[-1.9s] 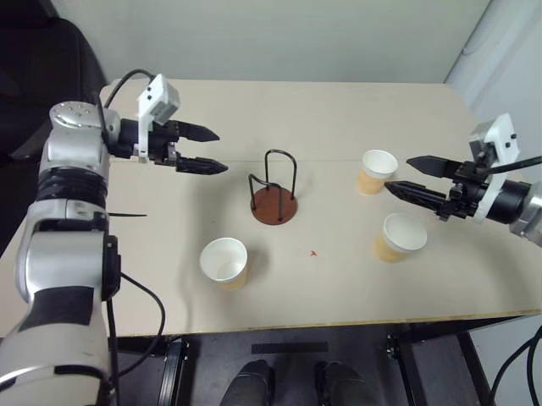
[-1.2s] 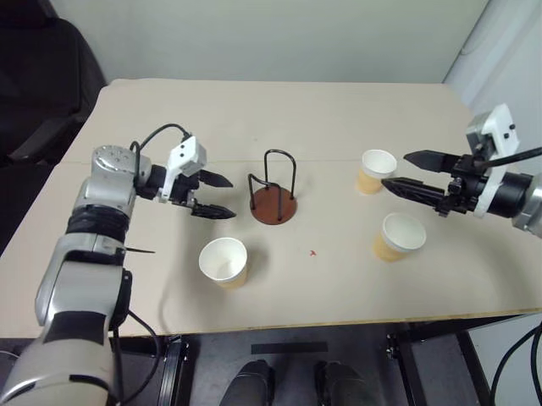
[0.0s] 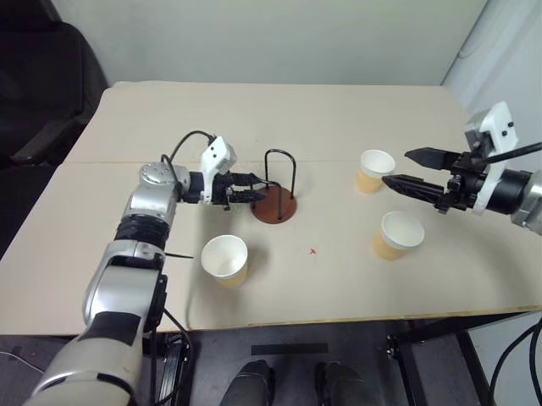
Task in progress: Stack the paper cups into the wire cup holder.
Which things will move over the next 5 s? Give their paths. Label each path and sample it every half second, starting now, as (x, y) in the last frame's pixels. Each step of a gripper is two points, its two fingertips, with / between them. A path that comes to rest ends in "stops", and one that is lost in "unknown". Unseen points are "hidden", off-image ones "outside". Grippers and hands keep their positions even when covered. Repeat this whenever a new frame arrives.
wire cup holder with wooden base: (274, 191) (280, 190) (304, 205) (317, 218) (312, 222) (292, 222) (299, 206) (319, 218) (322, 227) (327, 235) (328, 240)
tan paper cup: (224, 261) (229, 261) (238, 258) (246, 258) (242, 259) (231, 258) stops
left gripper: (262, 180)/(267, 195) (274, 186)/(275, 190) (299, 198)/(298, 202) (314, 209)/(313, 213) (309, 213)/(307, 217) (290, 214)/(288, 217) (297, 199)/(295, 202) (314, 207)/(312, 211) (318, 218)/(316, 221) (323, 227)/(321, 230) (324, 230)/(322, 234)
right gripper: (404, 154)/(382, 178) (404, 159)/(382, 182) (415, 167)/(393, 192) (437, 178)/(415, 205) (443, 180)/(421, 208) (442, 178)/(420, 205) (444, 178)/(422, 205) (447, 183)/(425, 210) (449, 185)/(426, 213) (450, 189)/(427, 217) (450, 200)/(429, 234)

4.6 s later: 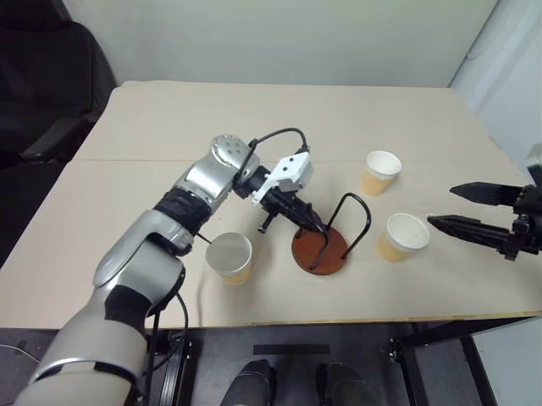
tan paper cup: (380, 173) (380, 173) (380, 173) (380, 173) (380, 173) (380, 173) (378, 172) (374, 171) (374, 171) (376, 172) (380, 158)
left gripper: (324, 228)/(322, 232) (324, 231)/(322, 234) (329, 215)/(318, 239) (317, 206)/(307, 232) (305, 199)/(296, 225) (296, 171)/(291, 199) (274, 166)/(271, 195) (270, 165)/(268, 193) (269, 166)/(267, 194) (271, 166)/(268, 195) (275, 166)/(272, 195)
right gripper: (450, 189)/(427, 218) (450, 203)/(429, 238) (451, 200)/(429, 234) (440, 200)/(419, 233) (429, 201)/(410, 233) (436, 165)/(412, 193) (418, 152)/(396, 181) (390, 152)/(374, 181) (381, 159)/(368, 187) (376, 174)/(371, 184) (378, 166)/(374, 171)

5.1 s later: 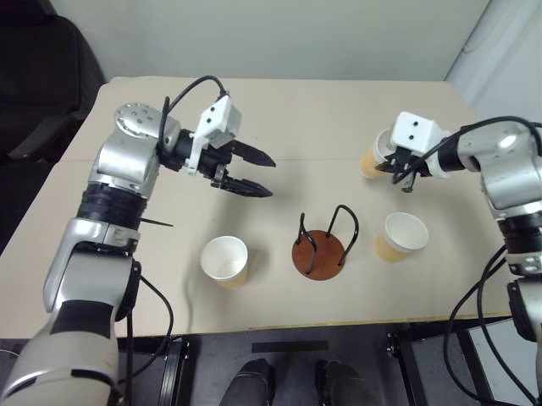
tan paper cup: (381, 154) (375, 143) (351, 178) (340, 196) (336, 211) (332, 227) (328, 237) stops
tan paper cup: (400, 236) (400, 236) (400, 236) (400, 236) (400, 236) (400, 236) (400, 236) (400, 236) (400, 235) (399, 215) (383, 149)
left gripper: (276, 166)/(273, 195) (265, 181)/(261, 210) (265, 185)/(260, 212) (264, 185)/(259, 212) (272, 178)/(265, 207) (278, 170)/(271, 201) (283, 166)/(274, 197) (281, 167)/(273, 199) (279, 171)/(271, 201) (277, 174)/(269, 204) (277, 177)/(269, 207)
right gripper: (379, 163)/(375, 167) (373, 158)/(368, 163) (351, 195)/(346, 200) (343, 211)/(337, 217) (353, 208)/(347, 224) (367, 200)/(360, 230) (401, 217)/(395, 254) (410, 231)/(405, 265) (402, 239)/(399, 260) (395, 229)/(392, 234) (382, 169)/(378, 177)

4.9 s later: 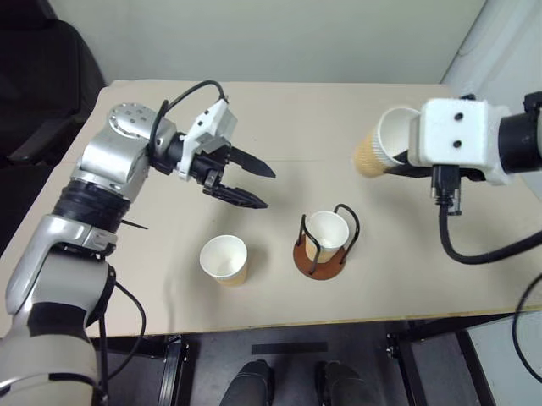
tan paper cup: (390, 142) (355, 175) (349, 199) (343, 218) (333, 231) stops
left gripper: (276, 177)/(268, 206) (281, 178)/(274, 208) (281, 178)/(274, 208) (280, 178)/(273, 208) (269, 179)/(262, 208) (251, 188)/(241, 217) (246, 209)/(232, 237) (245, 225)/(229, 251) (242, 235)/(234, 246) (240, 239)/(238, 243) (244, 228)/(241, 233)
right gripper: (389, 163)/(384, 171) (357, 194)/(354, 203) (352, 216)/(350, 225) (345, 226)/(346, 241) (338, 193)/(342, 232) (357, 158)/(349, 197) (362, 160)/(352, 198) (364, 162)/(353, 201) (364, 171)/(355, 211) (362, 183)/(357, 224) (362, 182)/(358, 225)

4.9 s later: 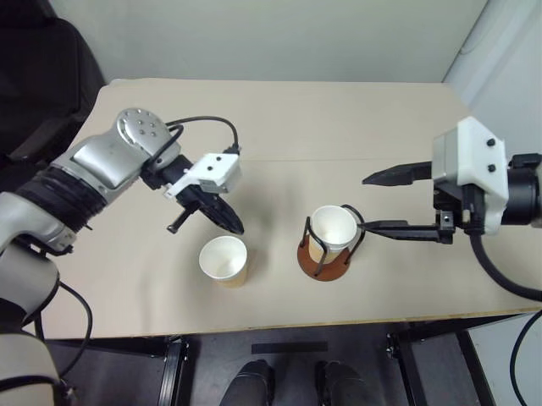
tan paper cup: (224, 261) (224, 261) (224, 261) (223, 261) (221, 261) (224, 251) (246, 210) (286, 177) (314, 177) (331, 189) (335, 203)
left gripper: (244, 231)/(241, 234) (246, 217)/(240, 228) (251, 205)/(230, 241) (246, 220)/(233, 244) (242, 236)/(235, 247) (242, 235)/(239, 239) (262, 191)/(259, 196) (301, 155)/(298, 160) (329, 154)/(327, 159) (348, 166)/(346, 171) (353, 181)/(350, 186)
right gripper: (362, 182)/(357, 225) (364, 183)/(359, 225) (364, 187)/(360, 229) (365, 187)/(360, 229) (365, 187)/(360, 229) (367, 187)/(361, 228) (368, 188)/(362, 230) (371, 199)/(366, 239) (384, 205)/(378, 244) (392, 209)/(384, 248) (392, 213)/(384, 252)

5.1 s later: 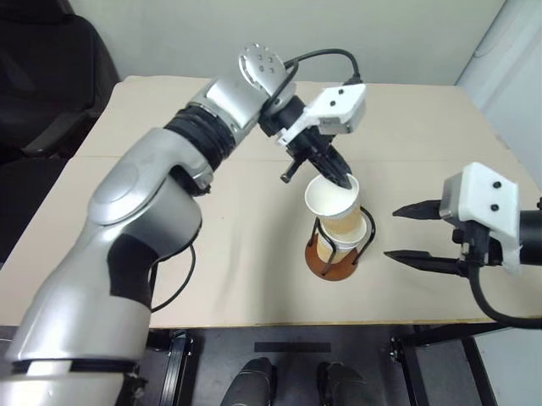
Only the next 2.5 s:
tan paper cup: (335, 206) (344, 225) (341, 224) stops
left gripper: (353, 184)/(351, 189) (376, 156)/(359, 191) (292, 124)/(291, 155) (182, 116)/(207, 129) (124, 186)/(153, 184) (93, 203)/(118, 194)
right gripper: (392, 214)/(384, 253) (394, 213)/(384, 252) (395, 187)/(384, 220) (448, 167)/(424, 182) (480, 216)/(453, 217) (486, 224)/(463, 221)

